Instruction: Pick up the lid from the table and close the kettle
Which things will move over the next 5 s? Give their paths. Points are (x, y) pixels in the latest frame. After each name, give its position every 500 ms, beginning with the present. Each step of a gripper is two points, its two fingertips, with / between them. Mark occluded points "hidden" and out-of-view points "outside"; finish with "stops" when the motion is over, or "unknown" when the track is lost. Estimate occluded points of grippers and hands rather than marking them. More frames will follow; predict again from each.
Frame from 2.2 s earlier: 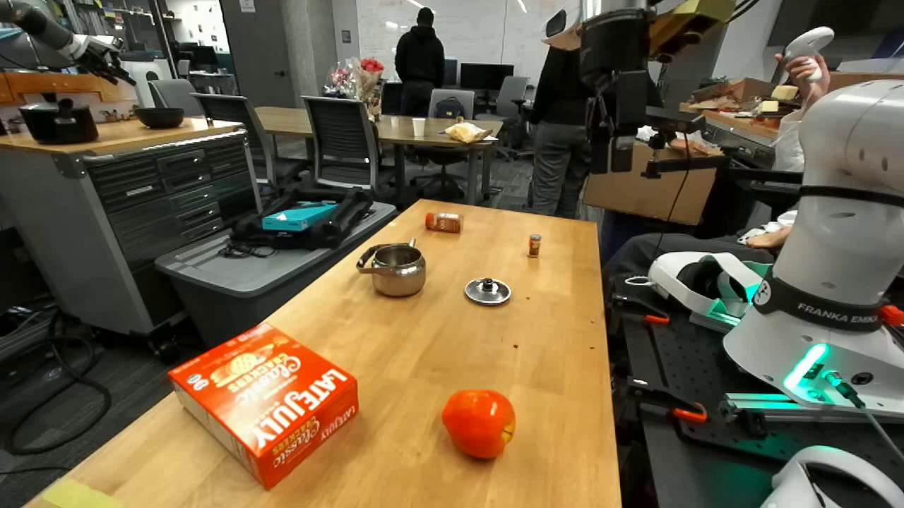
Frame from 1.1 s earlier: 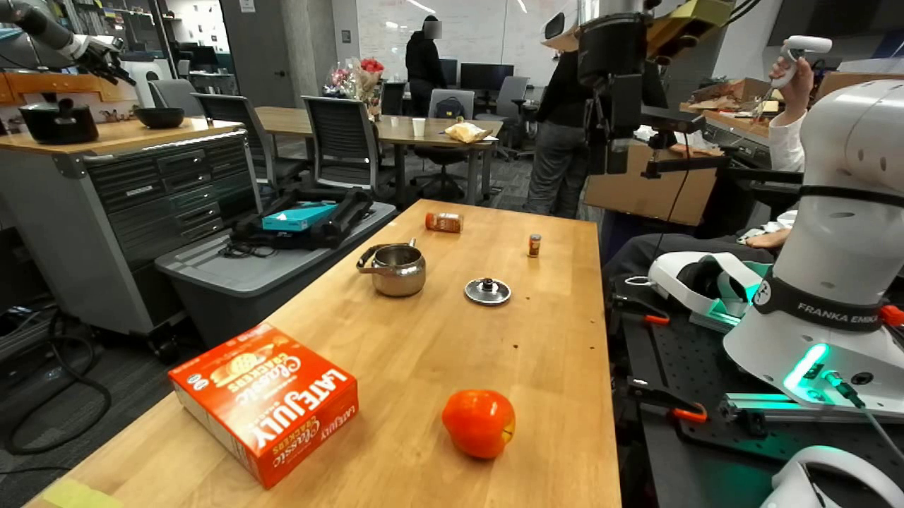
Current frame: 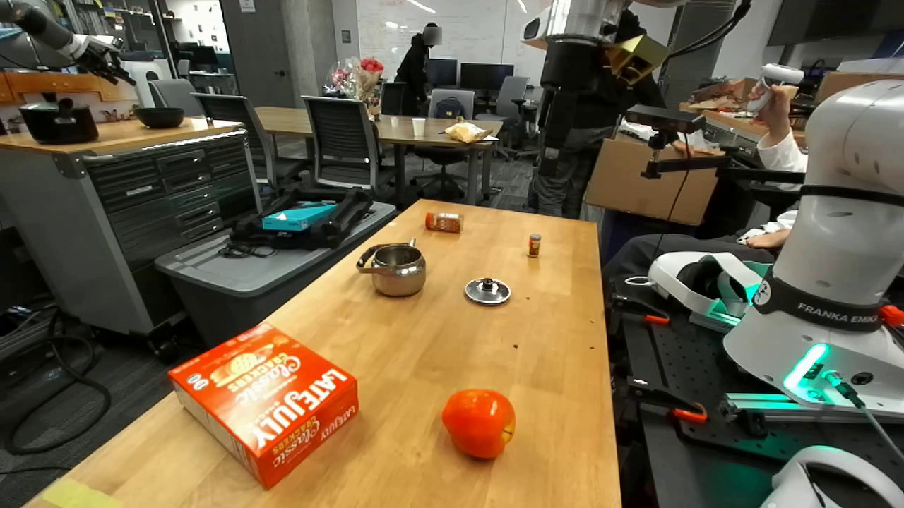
gripper: (546, 170)/(547, 176) (533, 178)/(529, 185) (528, 188)/(520, 196) (513, 207)/(505, 218) (505, 195)/(497, 204) (506, 214)/(499, 225) (502, 237)/(496, 249) (499, 247)/(493, 260) (496, 252)/(491, 264) (493, 256)/(487, 269) (491, 266)/(485, 279)

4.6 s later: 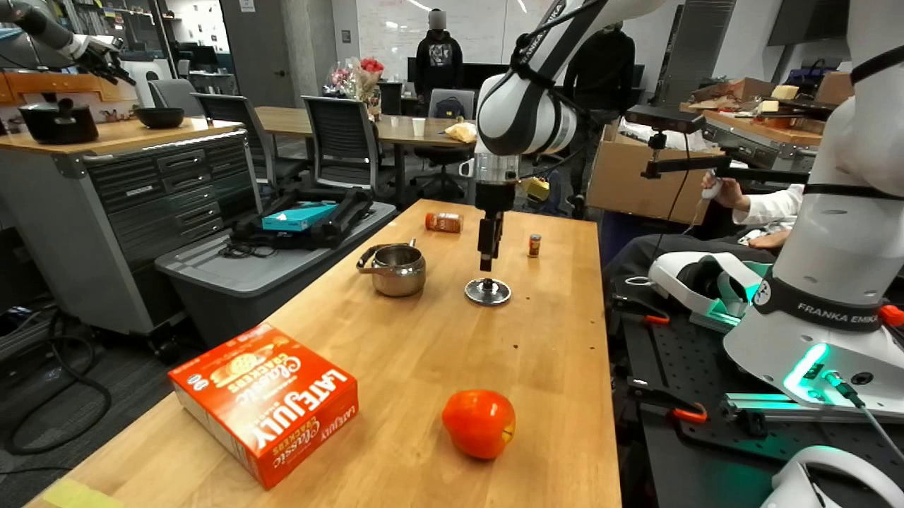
round silver kettle lid: (487, 291) (487, 291) (487, 291) (487, 292) (489, 292) (483, 281) (473, 267) (453, 248) (432, 231) (407, 228) (397, 236)
gripper: (493, 258)/(487, 271) (491, 267)/(485, 280) (489, 276)/(485, 286) (487, 282)/(486, 286) (488, 282)/(486, 286) (488, 276)/(487, 280) (475, 255)/(473, 259) (455, 233)/(452, 237) (434, 219)/(430, 221) (410, 216)/(404, 218) (401, 226)/(395, 228)

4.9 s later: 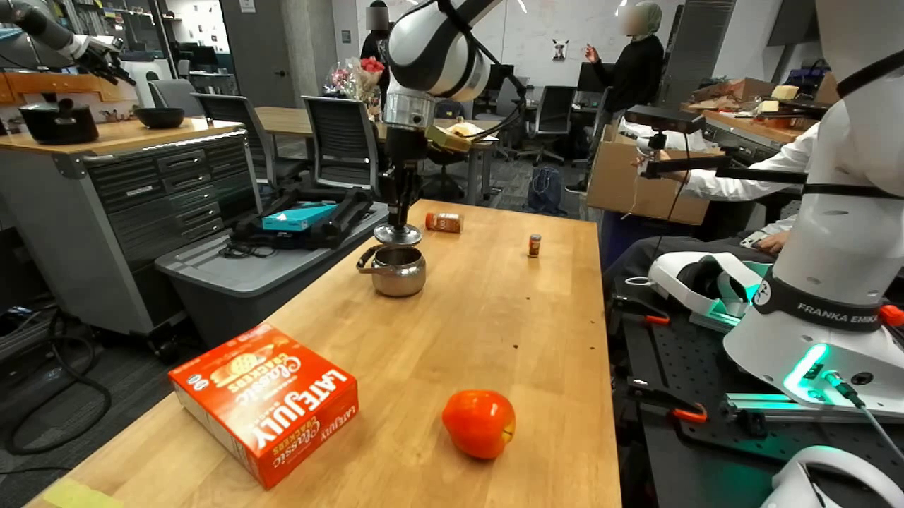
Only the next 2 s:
round silver kettle lid: (397, 234) (398, 248) stops
gripper: (401, 224)/(395, 226) (403, 242)/(396, 244) (401, 244)/(395, 247) (408, 245)/(397, 249) (411, 233)/(393, 240)

